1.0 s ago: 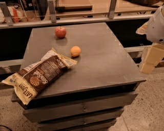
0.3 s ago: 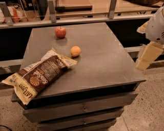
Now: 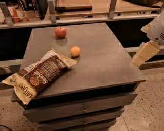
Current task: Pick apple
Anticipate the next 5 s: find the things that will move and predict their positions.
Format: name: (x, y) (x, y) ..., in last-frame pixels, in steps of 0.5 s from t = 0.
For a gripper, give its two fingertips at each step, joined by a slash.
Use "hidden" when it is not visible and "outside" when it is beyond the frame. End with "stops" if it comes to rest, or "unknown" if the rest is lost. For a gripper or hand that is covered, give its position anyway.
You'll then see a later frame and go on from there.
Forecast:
robot gripper: (132, 66)/(133, 58) (127, 56)/(129, 50) (121, 47)/(123, 42) (112, 40)/(114, 35) (99, 33)/(101, 28) (95, 33)/(96, 29) (90, 33)/(91, 29) (84, 32)/(85, 29) (77, 30)/(78, 27) (70, 30)/(71, 26) (65, 32)/(67, 29)

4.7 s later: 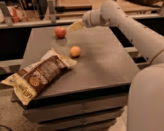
robot gripper: (68, 30)/(69, 27) (64, 33)/(65, 29) (61, 35)/(63, 31) (60, 36)/(62, 31) (59, 36)/(61, 30) (59, 37)/(61, 30) (59, 37)/(61, 30) (59, 37)/(60, 30) (58, 37)/(59, 30) (58, 36)/(59, 29) (58, 35)/(59, 29)

